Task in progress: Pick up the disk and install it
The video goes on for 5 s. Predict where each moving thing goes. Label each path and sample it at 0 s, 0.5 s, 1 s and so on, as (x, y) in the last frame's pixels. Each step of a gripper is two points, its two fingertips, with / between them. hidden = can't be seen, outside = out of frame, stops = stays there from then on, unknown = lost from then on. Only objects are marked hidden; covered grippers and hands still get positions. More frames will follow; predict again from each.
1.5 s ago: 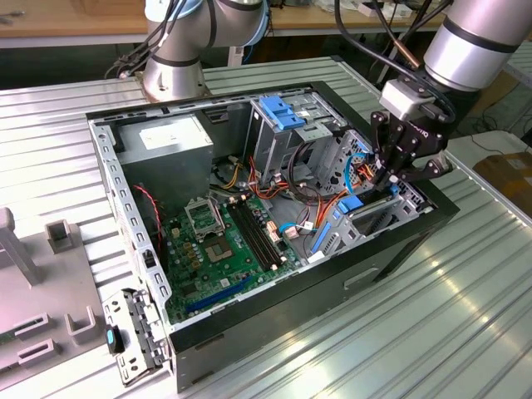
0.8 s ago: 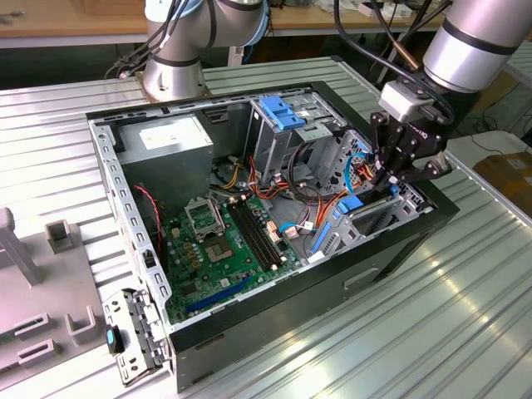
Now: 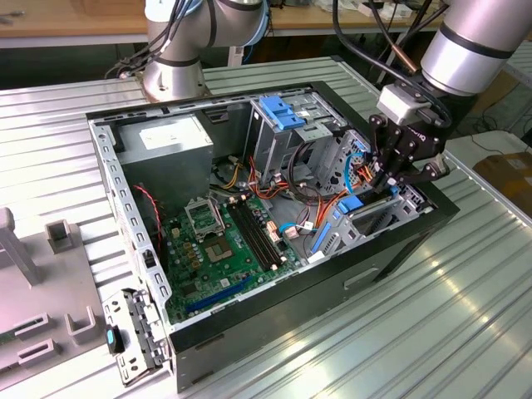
gripper: (380, 185)/(383, 187) (380, 185)/(383, 188) (379, 179)/(388, 188) (384, 183)/(384, 183) (384, 183)/(384, 183) (384, 183)/(384, 183) (384, 182)/(384, 183) (384, 182)/(384, 182) (392, 166)/(392, 166) (387, 159)/(387, 159) (378, 149)/(378, 149)

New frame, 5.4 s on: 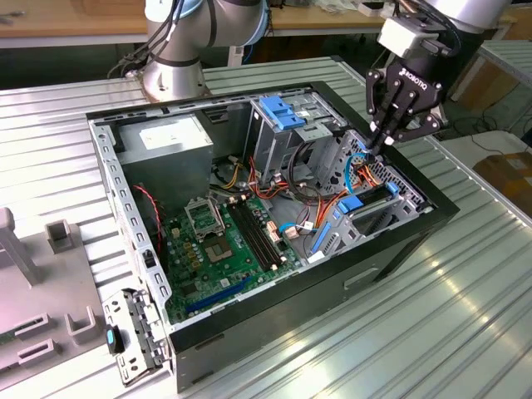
blue SATA data cable: (355, 166) (355, 166) (355, 166) (352, 166) (352, 166) (355, 172) (356, 176) stops
gripper: (376, 148)/(377, 149) (368, 144)/(377, 152) (368, 148)/(377, 157) (371, 155)/(374, 158) (371, 156)/(374, 159) (376, 166)/(379, 169) (376, 178)/(380, 181) (375, 179)/(378, 182) stops

